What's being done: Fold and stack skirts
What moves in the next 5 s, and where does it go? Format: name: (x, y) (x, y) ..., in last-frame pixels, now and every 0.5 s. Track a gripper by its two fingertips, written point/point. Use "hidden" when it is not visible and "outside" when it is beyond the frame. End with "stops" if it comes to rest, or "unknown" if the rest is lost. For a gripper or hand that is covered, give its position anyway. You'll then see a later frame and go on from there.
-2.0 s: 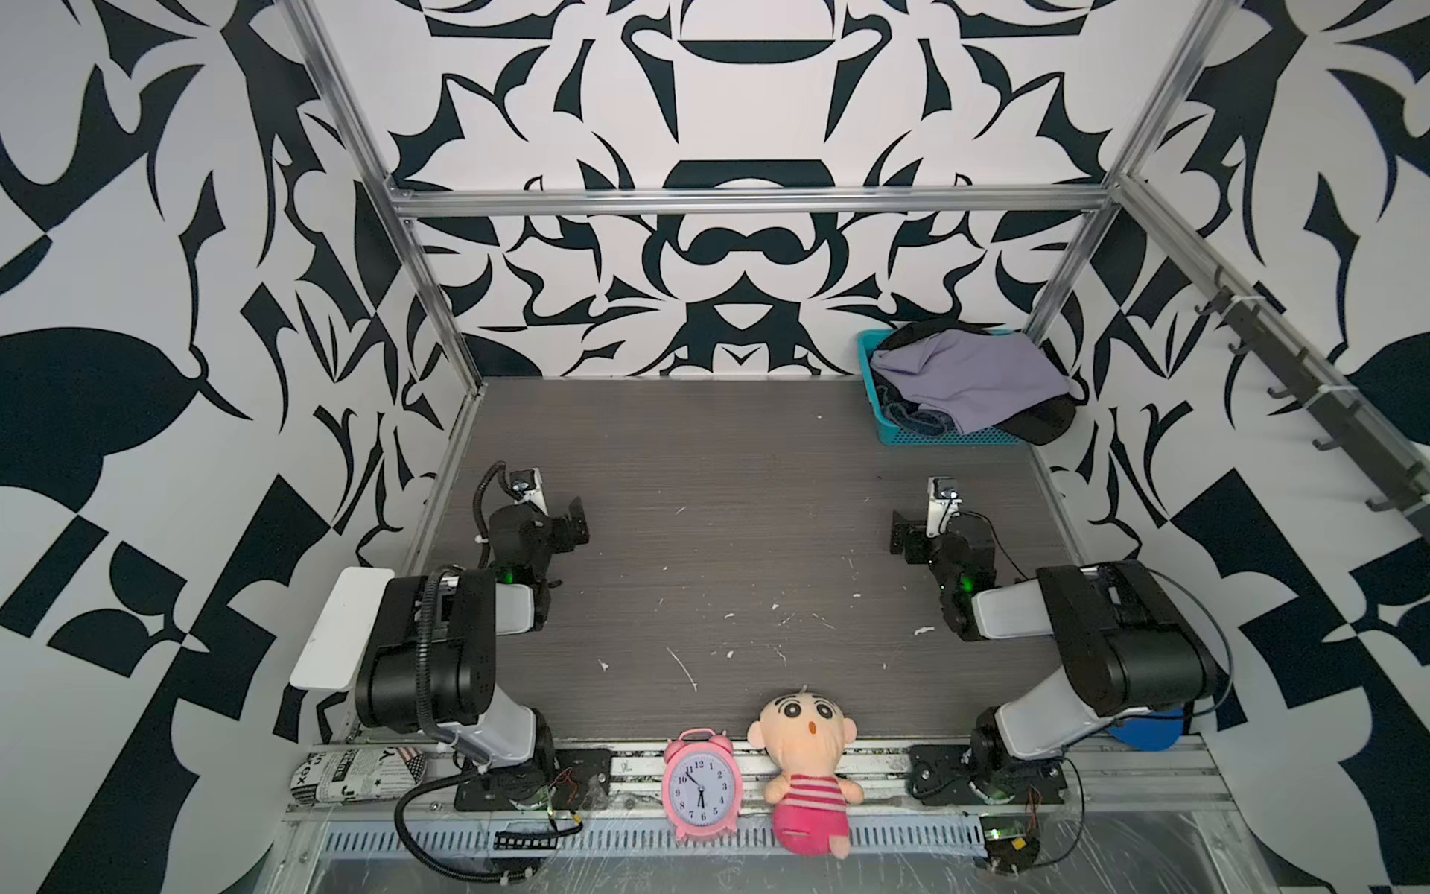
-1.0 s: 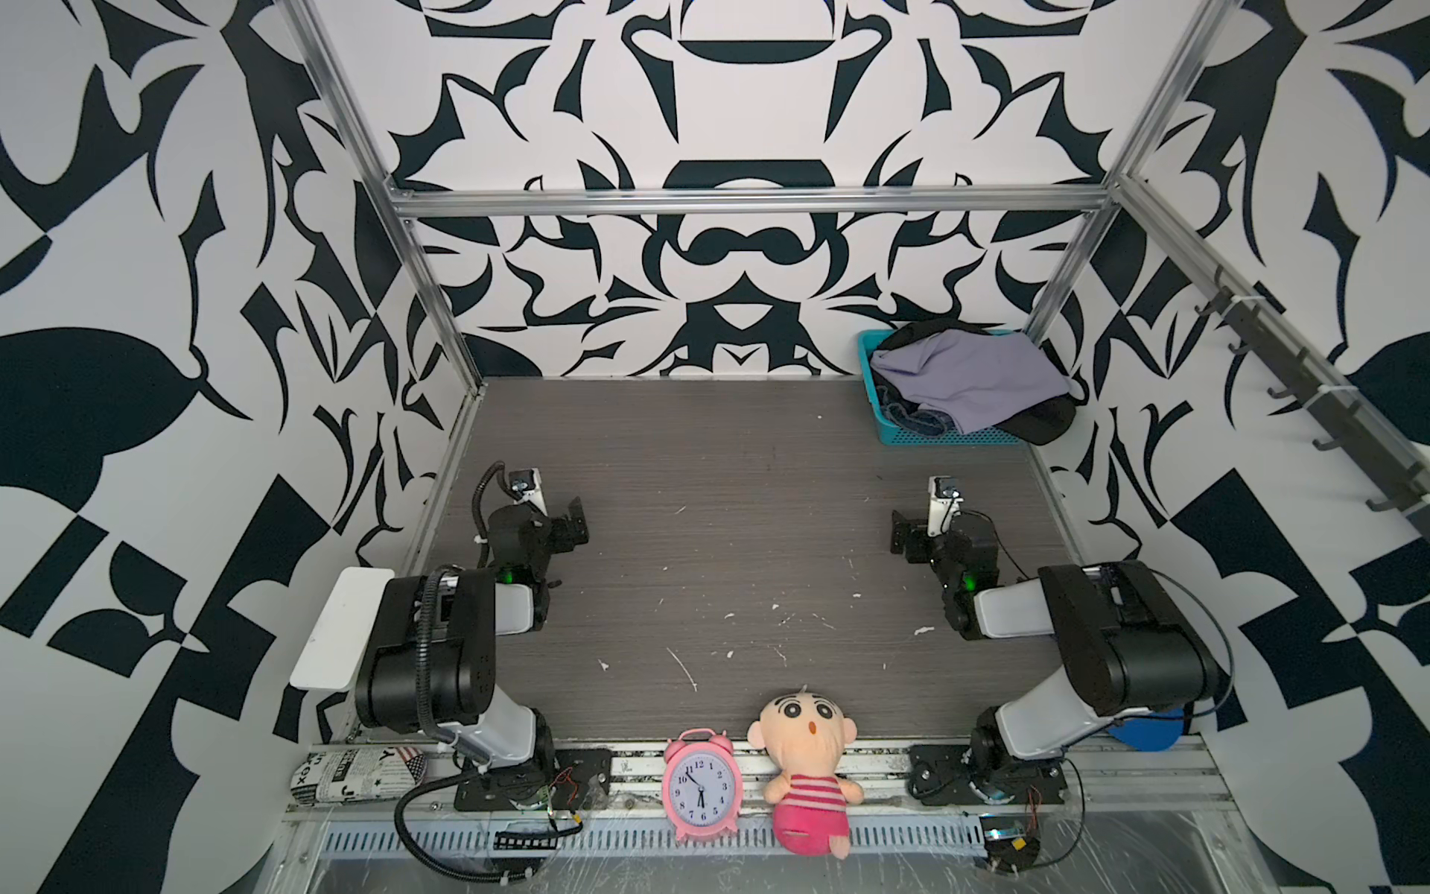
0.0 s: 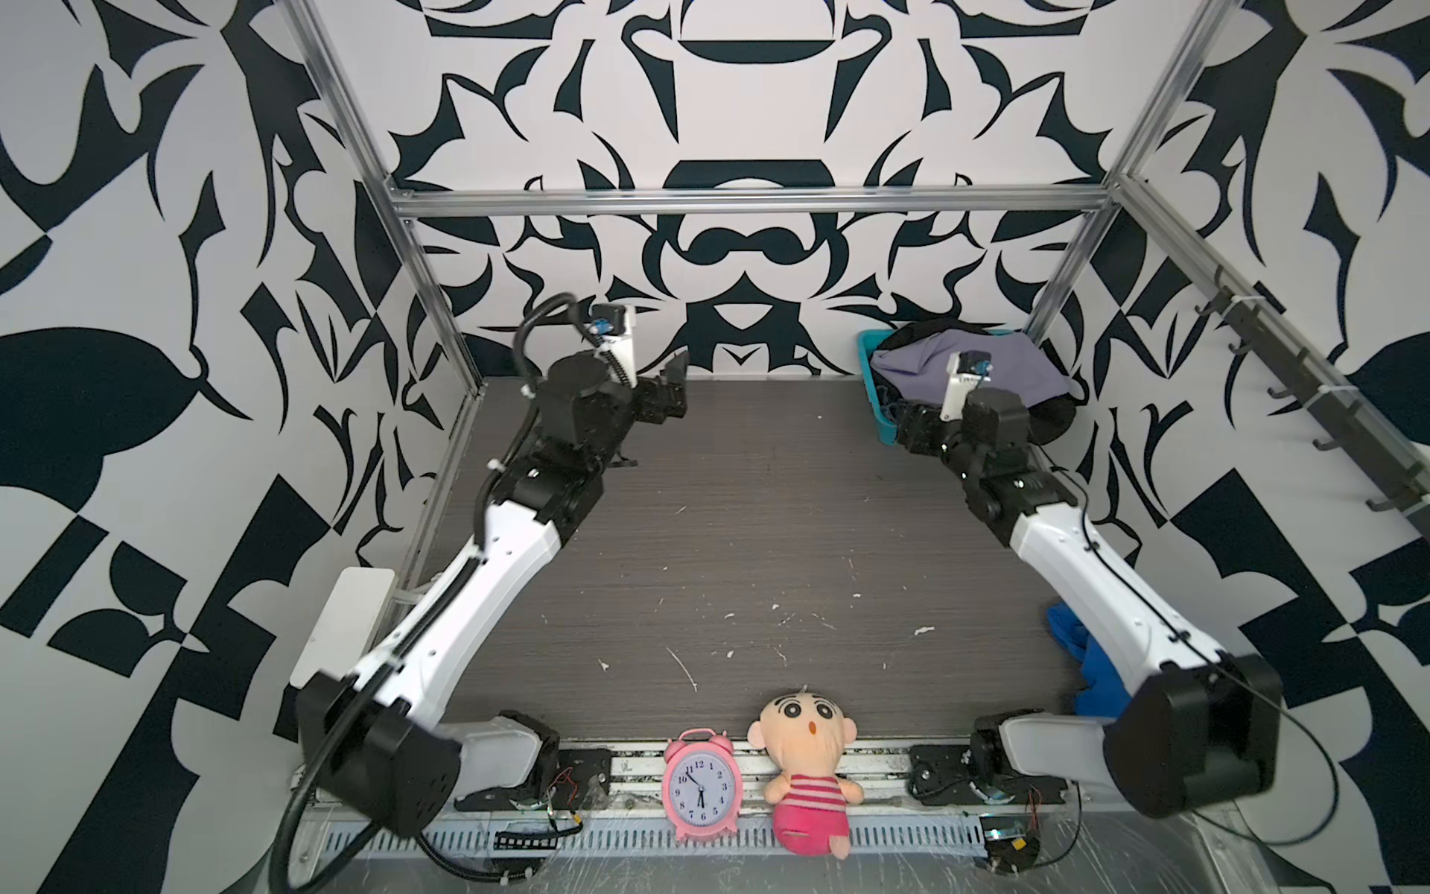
lavender skirt: (970, 378) (970, 378) (969, 378) (964, 377) (947, 375) (879, 370) (799, 451) (764, 505) stops
left gripper: (684, 351)/(684, 398) (759, 376)/(757, 413) (822, 396)/(818, 425) (830, 401)/(826, 427) (819, 403)/(815, 429) (783, 404)/(777, 431) (710, 446)/(706, 477) (671, 472)/(671, 503) (673, 470)/(676, 495) (675, 467)/(682, 487) (669, 460)/(676, 482)
right gripper: (900, 405)/(898, 436) (927, 387)/(923, 416) (950, 374)/(946, 399) (965, 370)/(961, 388) (961, 342)/(959, 353) (892, 310)/(892, 321) (820, 379)/(818, 396) (800, 437)/(794, 457) (814, 443)/(807, 463) (829, 449)/(820, 469) (841, 451)/(831, 469)

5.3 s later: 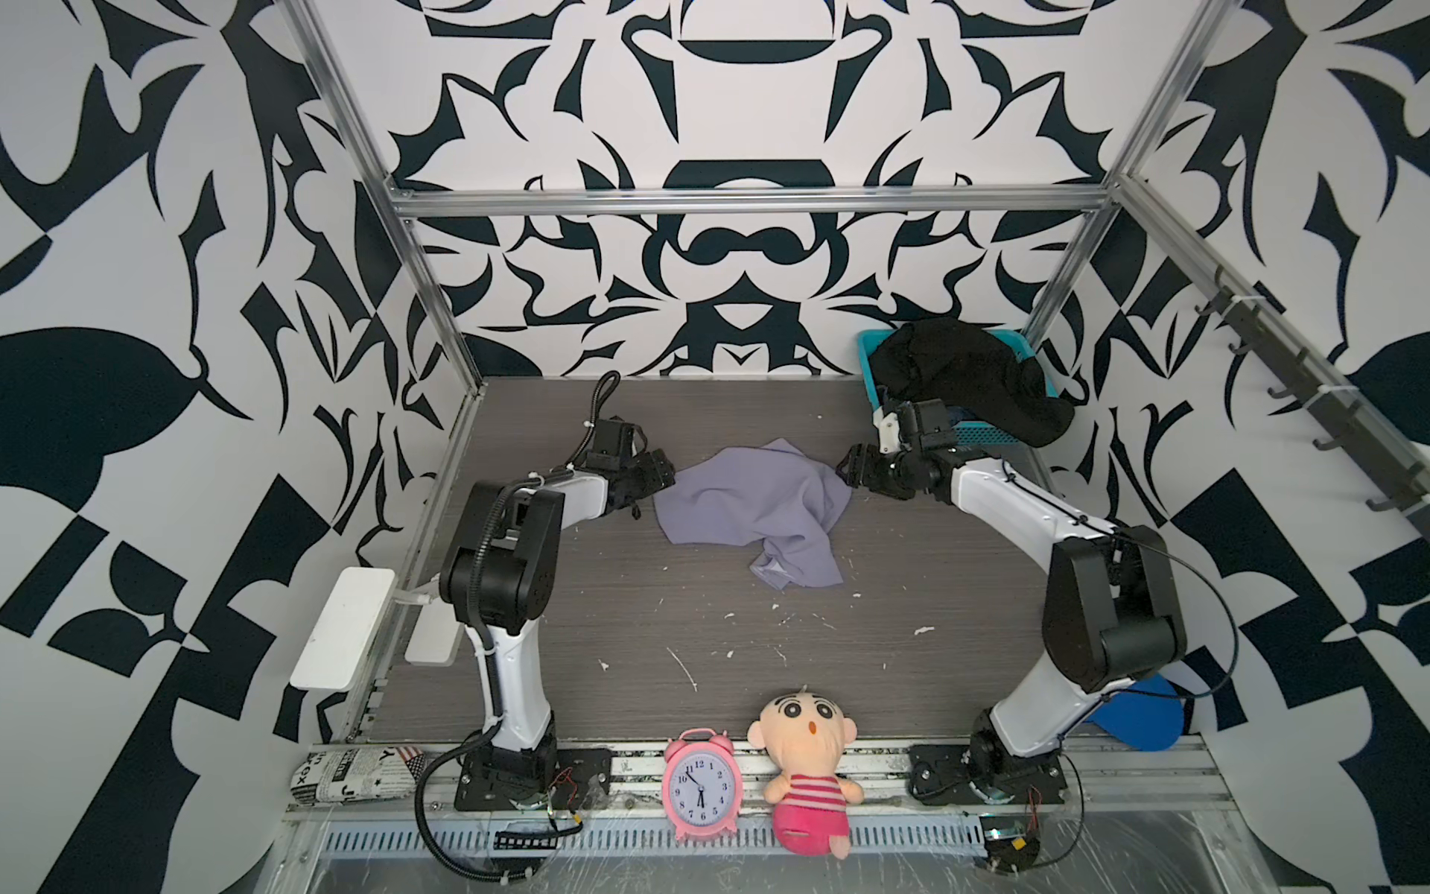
lavender skirt: (762, 505) (758, 502) (747, 496) (709, 499) (679, 510) (676, 505) (675, 501) (674, 503) (668, 505) (659, 505) (650, 505)
left gripper: (666, 456)/(673, 478) (670, 452)/(674, 466) (672, 436)/(673, 444) (661, 401)/(661, 410) (645, 386)/(645, 395) (636, 381)/(637, 390) (633, 378)/(636, 387) (629, 384)/(632, 393) (615, 392)/(617, 401) (605, 395)/(607, 404) (617, 403)/(619, 412)
right gripper: (849, 451)/(838, 469) (850, 451)/(839, 469) (844, 451)/(832, 468) (804, 459)/(809, 481) (762, 496)/(786, 521) (703, 572)/(728, 596) (641, 614)/(661, 641) (642, 599)/(655, 626) (682, 558)/(694, 586) (699, 529)/(715, 561) (613, 629)/(635, 656)

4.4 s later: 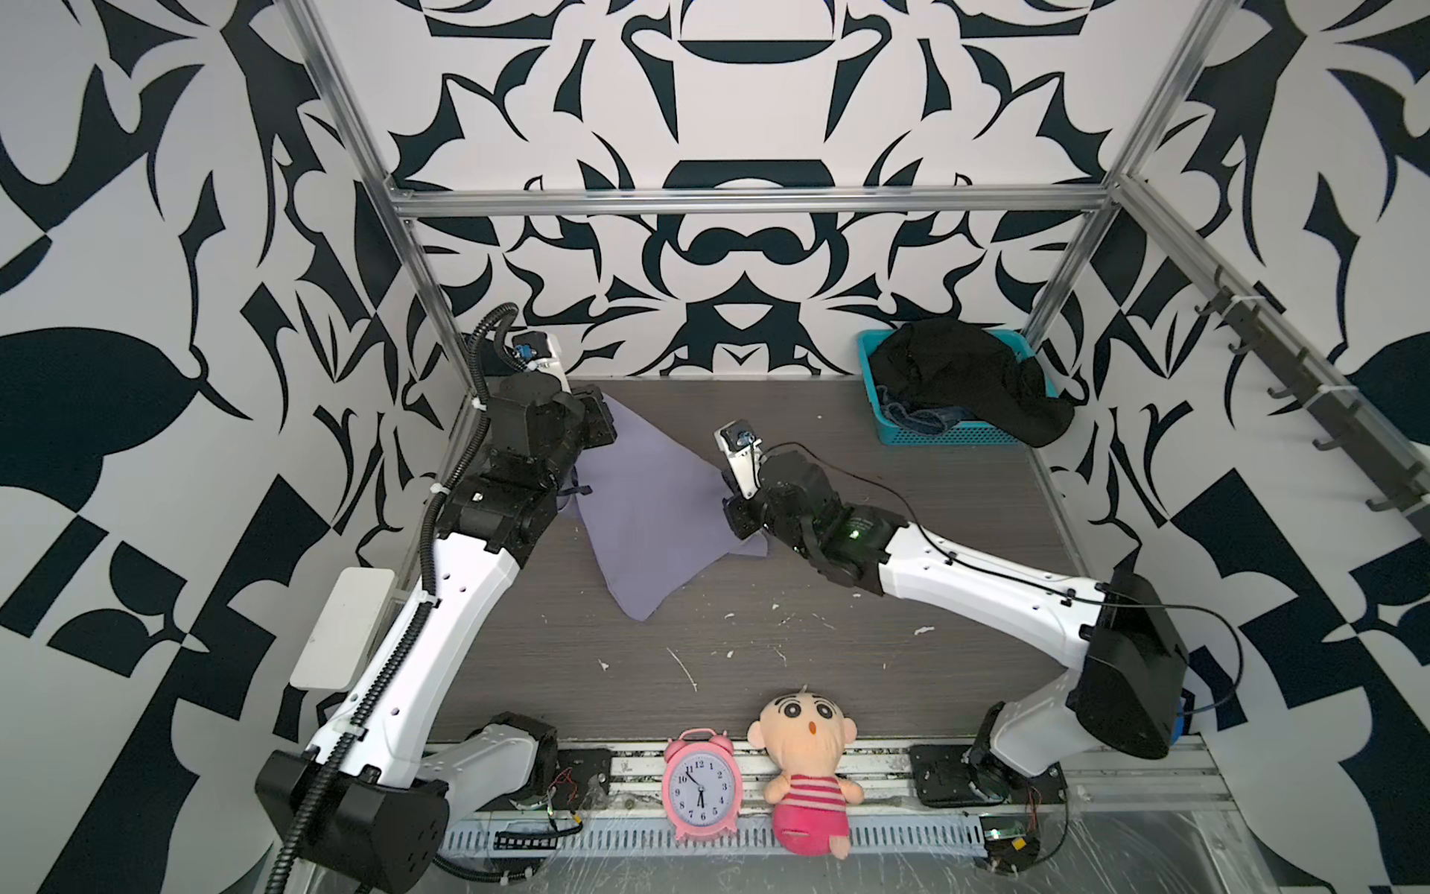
lavender skirt: (661, 505) (652, 505) (653, 503) (663, 503) (684, 508) (705, 513) (728, 509) (734, 518) stops
left gripper: (601, 393)/(603, 402) (614, 401)/(616, 410) (614, 409)/(616, 418) (609, 412)/(611, 421) (600, 409)/(602, 418) (591, 406)/(593, 415) (597, 418)/(599, 427) (599, 404)/(613, 430) (619, 418)/(630, 448) (624, 450)/(630, 469) (623, 472)/(625, 480)
right gripper: (724, 501)/(737, 534) (631, 609)/(652, 637) (619, 620)/(637, 647) (654, 586)/(668, 611) (732, 522)/(741, 541) (809, 457)/(814, 471) (832, 387)/(834, 398) (815, 373)/(822, 398) (803, 444)/(817, 473) (799, 459)/(817, 490) (797, 454)/(817, 487)

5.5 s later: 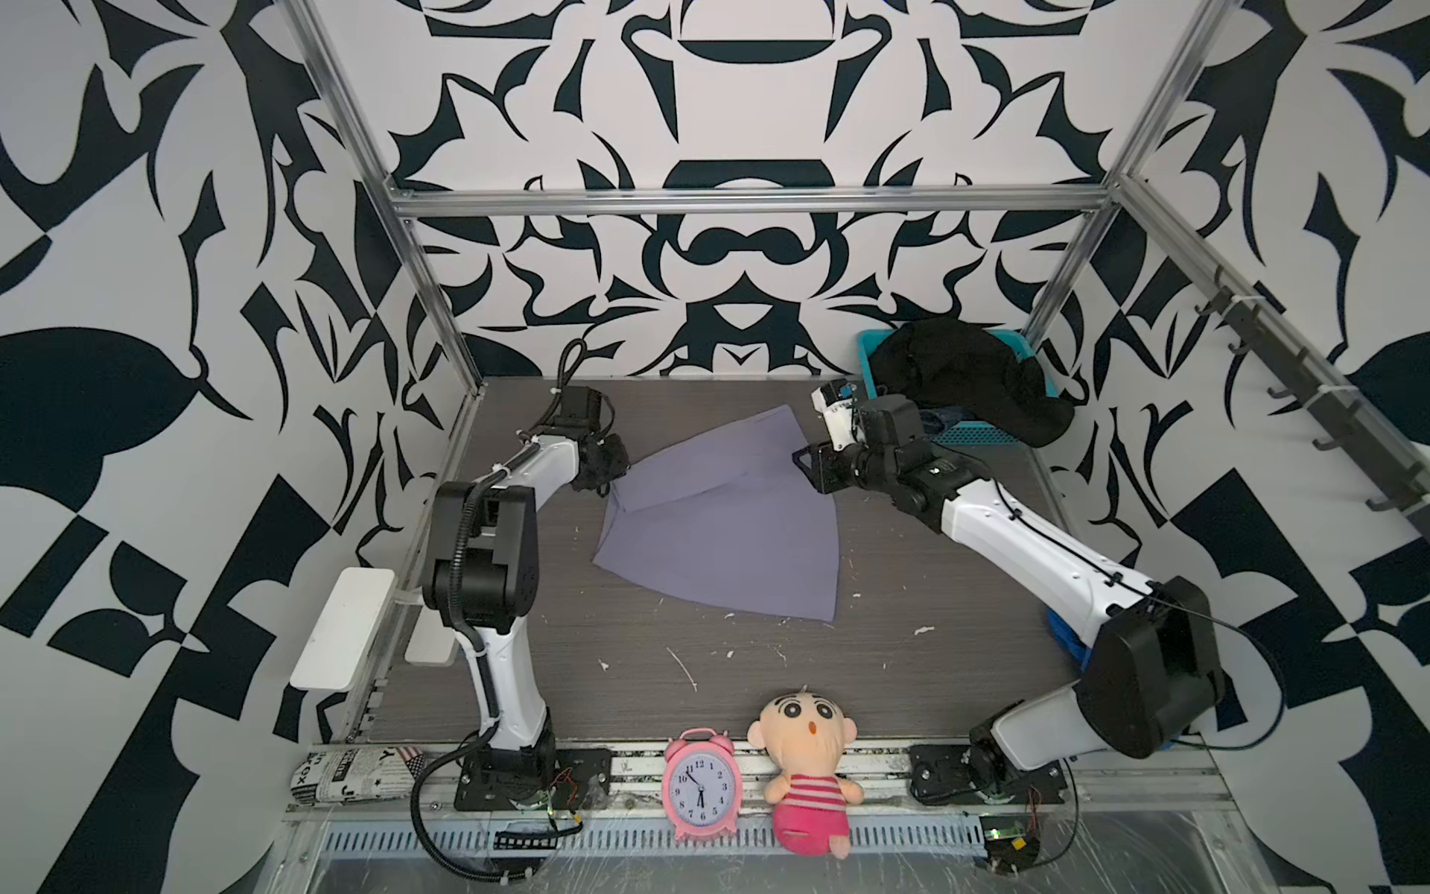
lavender skirt: (733, 523) (727, 517) (722, 512) (706, 496) (706, 496) (706, 496) (709, 495) (711, 494) (711, 494) (720, 492) (731, 489)
left gripper: (621, 465)/(623, 472) (621, 443)/(623, 449) (621, 420)/(623, 427) (618, 403)/(619, 410) (623, 443)/(622, 451) (633, 478)/(629, 487) (648, 499)/(643, 508) (642, 501)/(638, 510) (634, 511)/(629, 520) (641, 537)/(637, 546) (635, 538)/(634, 549)
right gripper: (793, 454)/(816, 487) (793, 455)/(816, 488) (793, 456)/(816, 489) (792, 459)/(813, 491) (777, 475)/(790, 499) (764, 489)/(772, 508) (782, 491)/(789, 510) (775, 494)/(784, 513) (761, 511)/(772, 531) (783, 523)/(793, 543) (823, 513)/(829, 535)

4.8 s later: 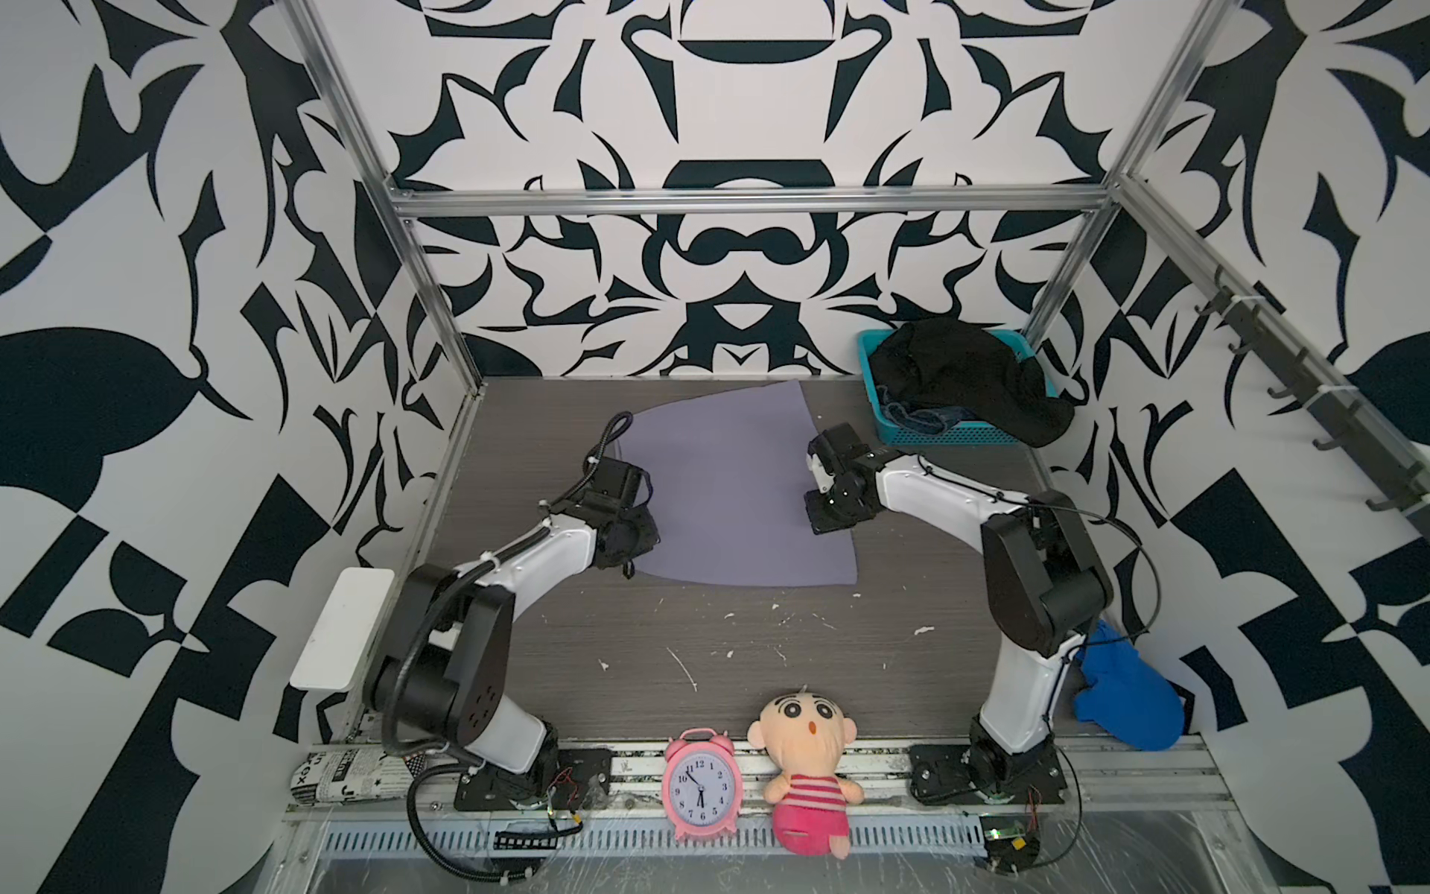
left gripper: (655, 539)/(650, 548) (609, 537)/(614, 552) (628, 540)/(632, 552) (627, 544)/(628, 555) (626, 548)/(626, 557) (614, 550)/(614, 559) stops
right gripper: (809, 512)/(816, 532) (843, 516)/(848, 540) (844, 543)/(856, 558) (843, 554)/(856, 567) (842, 570)/(854, 581) (845, 554)/(858, 568) (827, 570)/(840, 583) (822, 576)/(830, 583) (830, 566)/(834, 573) (835, 567)/(840, 574) (845, 563)/(849, 570)

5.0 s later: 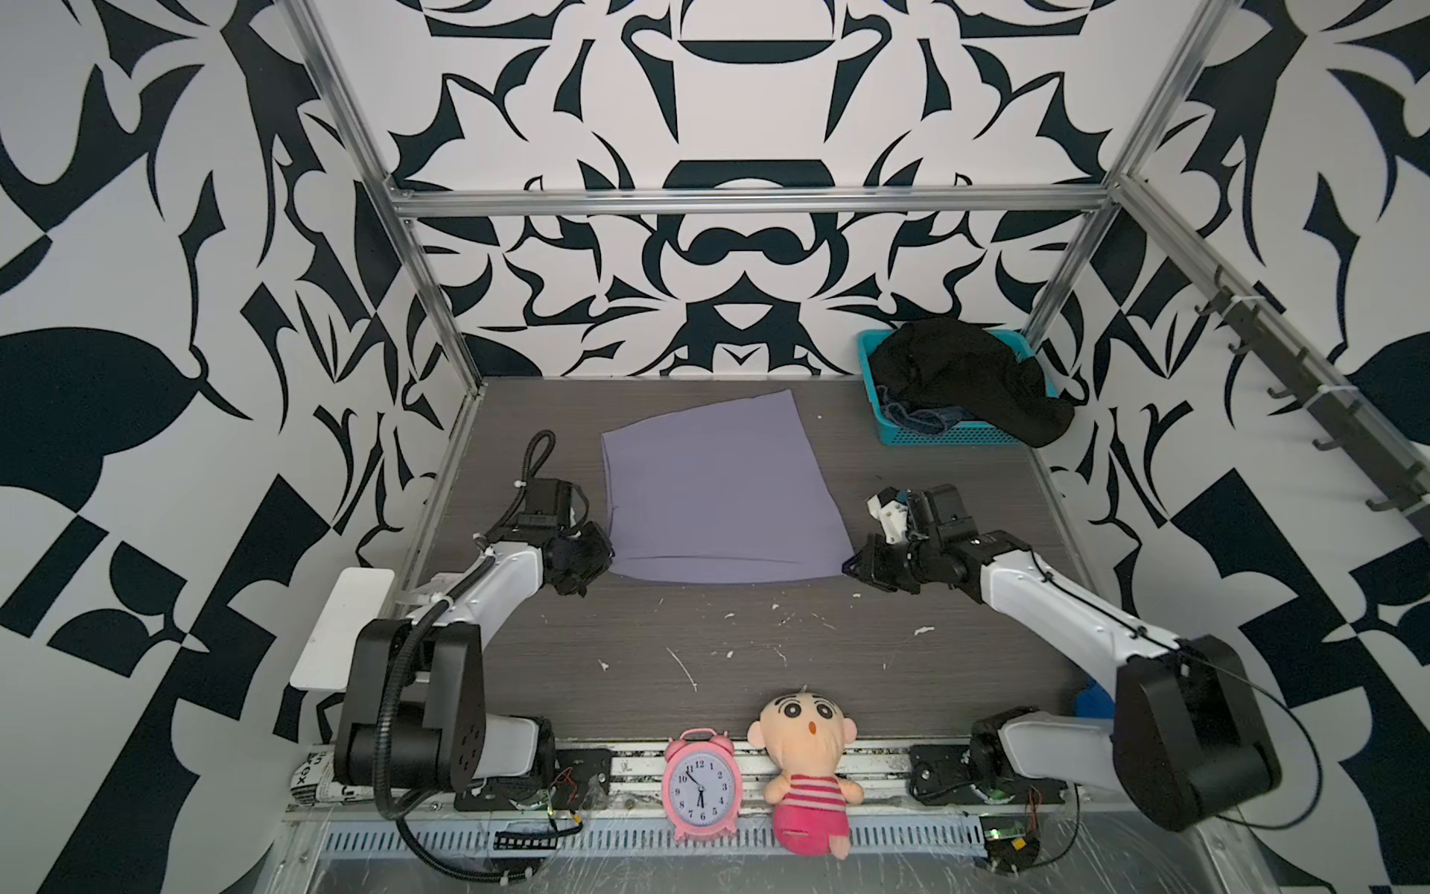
left gripper: (610, 550)/(610, 559) (618, 540)/(618, 548) (621, 521)/(621, 527) (617, 487)/(617, 494) (618, 481)/(618, 488) (619, 478)/(619, 485) (621, 469)/(621, 476) (623, 467)/(623, 474) (626, 463)/(626, 469) (612, 418)/(623, 445) (623, 429)/(632, 456)
right gripper: (845, 563)/(849, 570) (859, 538)/(863, 545) (859, 501)/(863, 509) (840, 447)/(842, 456) (832, 437)/(834, 446) (826, 437)/(828, 446) (825, 433)/(827, 442) (835, 422)/(837, 431) (829, 434)/(831, 443) (825, 396)/(820, 420) (831, 413)/(827, 445)

